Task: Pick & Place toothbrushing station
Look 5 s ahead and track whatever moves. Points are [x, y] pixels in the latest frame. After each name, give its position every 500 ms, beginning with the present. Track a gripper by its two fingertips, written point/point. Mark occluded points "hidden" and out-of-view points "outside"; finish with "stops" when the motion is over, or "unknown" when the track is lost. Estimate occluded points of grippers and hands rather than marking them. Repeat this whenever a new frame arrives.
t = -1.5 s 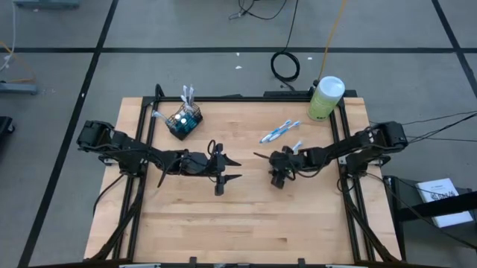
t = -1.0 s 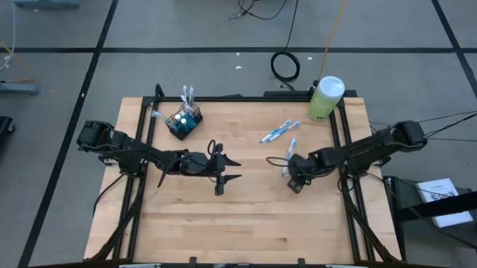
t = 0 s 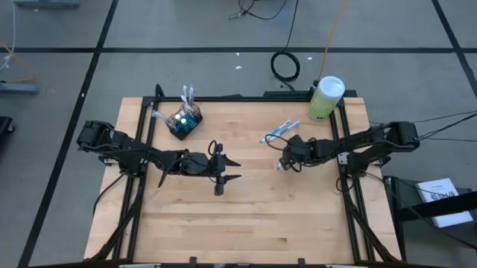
blue and white toothbrush: [287, 153] [286, 152] [285, 150] [280, 154] [280, 158] [271, 148] [265, 150] [261, 154] stops
robot's left gripper: [241, 165]/[242, 175] [241, 166]/[241, 175] [241, 166]/[241, 175] [241, 166]/[241, 175] [241, 166]/[241, 175] [245, 160]/[245, 170] [248, 144]/[249, 153] [259, 146]/[260, 156] [259, 142]/[261, 151] [262, 144]/[262, 153] [262, 150]/[262, 151]
robot's right gripper: [289, 154]/[294, 151] [285, 154]/[291, 152] [285, 147]/[291, 145] [278, 150]/[283, 147] [278, 157]/[279, 157] [265, 147]/[265, 147] [261, 149]/[261, 149] [260, 153]/[260, 153] stops

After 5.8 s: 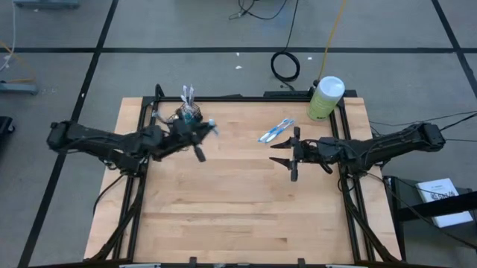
blue and white toothbrush: [213, 127] [181, 119] [161, 113] [161, 112] [162, 113] [162, 113] [162, 114] [161, 115] [163, 117] [166, 119] [169, 121]
robot's left gripper: [216, 122]/[217, 123] [168, 106]/[168, 106] [161, 109]/[161, 109] [162, 107]/[163, 107] [160, 104]/[160, 104] [161, 108]/[162, 108] [161, 113]/[162, 113] [160, 114]/[160, 114] [163, 116]/[163, 116] [167, 119]/[167, 119] [168, 122]/[169, 122]

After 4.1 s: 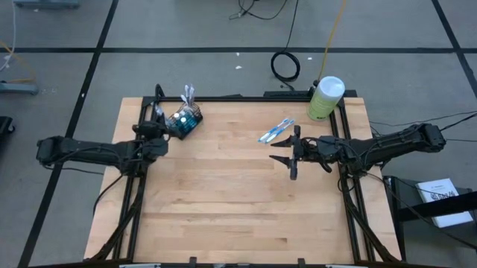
blue and white toothbrush: [164, 118] [167, 119] [170, 121] [172, 123] stops
blue and white toothbrush: [279, 131] [279, 131] [279, 131] [279, 131] [279, 131] [279, 131] [279, 131] [279, 131] [279, 131] [278, 132] [267, 137]
robot's left gripper: [163, 117]/[164, 117] [167, 119]/[167, 119] [168, 121]/[170, 122] [172, 118]/[177, 119] [171, 116]/[180, 118] [167, 111]/[175, 114] [163, 109]/[171, 113] [170, 117]/[175, 123] stops
robot's right gripper: [270, 155]/[271, 145] [270, 155]/[271, 145] [270, 155]/[271, 145] [270, 155]/[271, 146] [270, 155]/[271, 146] [270, 156]/[271, 146] [270, 156]/[272, 147] [277, 131]/[283, 125] [284, 123]/[291, 121] [284, 125]/[290, 123] [267, 137]/[271, 132]

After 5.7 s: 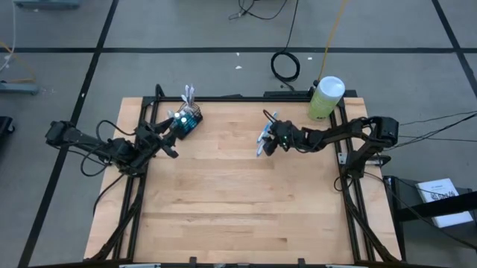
blue and white toothbrush: [264, 140] [263, 153] [262, 164] [263, 164] [264, 167] [265, 171] [268, 172] [281, 172] [288, 167] [288, 166] [282, 165]
robot's right gripper: [262, 138]/[267, 133] [259, 150]/[263, 144] [251, 163]/[252, 158] [261, 146]/[264, 137] [267, 156]/[270, 148] [257, 164]/[259, 156] [257, 188]/[259, 180] [279, 192]/[281, 184] [287, 176]/[289, 167] [294, 172]/[295, 164] [291, 170]/[291, 169]

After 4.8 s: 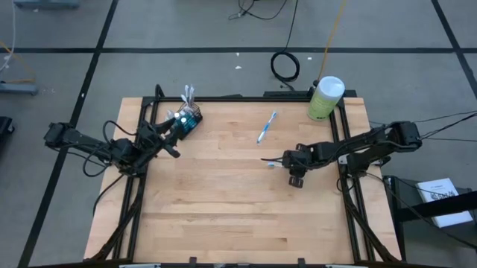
blue and white toothbrush: [288, 165] [275, 164] [262, 162] [251, 161] [250, 162] [250, 162] [250, 162] [250, 162] [249, 162] [224, 137] [170, 116]
robot's left gripper: [176, 119]/[182, 124] [182, 124]/[187, 131] [200, 135]/[203, 143] [237, 147]/[238, 157] [253, 157]/[253, 168] [253, 157]/[253, 168] [253, 157]/[253, 168] [253, 157]/[253, 167] [253, 161]/[253, 161] [230, 133]/[231, 134] [174, 110]/[174, 110]
robot's right gripper: [296, 172]/[297, 168] [262, 166]/[262, 165] [254, 159]/[254, 158] [253, 160]/[253, 160] [253, 161]/[253, 160] [253, 161]/[253, 160] [253, 161]/[253, 160] [253, 161]/[253, 160] [253, 161]/[253, 160] [255, 156]/[255, 147] [260, 156]/[261, 145]

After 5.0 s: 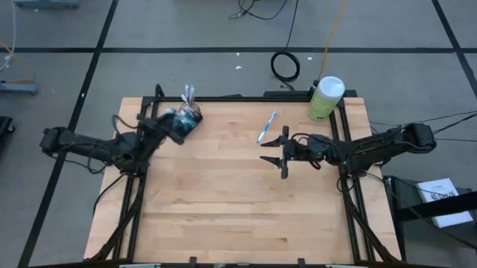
robot's left gripper: [177, 110]/[177, 111] [169, 115]/[169, 115] [168, 117]/[168, 118] [173, 120]/[173, 121] [174, 122]/[179, 123] [177, 120]/[188, 124] [177, 115]/[187, 120] [183, 116]/[192, 122] [187, 115]/[196, 122] stops
robot's right gripper: [260, 156]/[261, 145] [260, 155]/[260, 146] [260, 155]/[260, 146] [260, 155]/[260, 146] [260, 156]/[260, 146] [260, 156]/[260, 146] [260, 151]/[262, 142] [261, 135]/[267, 129] [251, 145]/[255, 139] [272, 150]/[277, 144] [275, 137]/[280, 131]

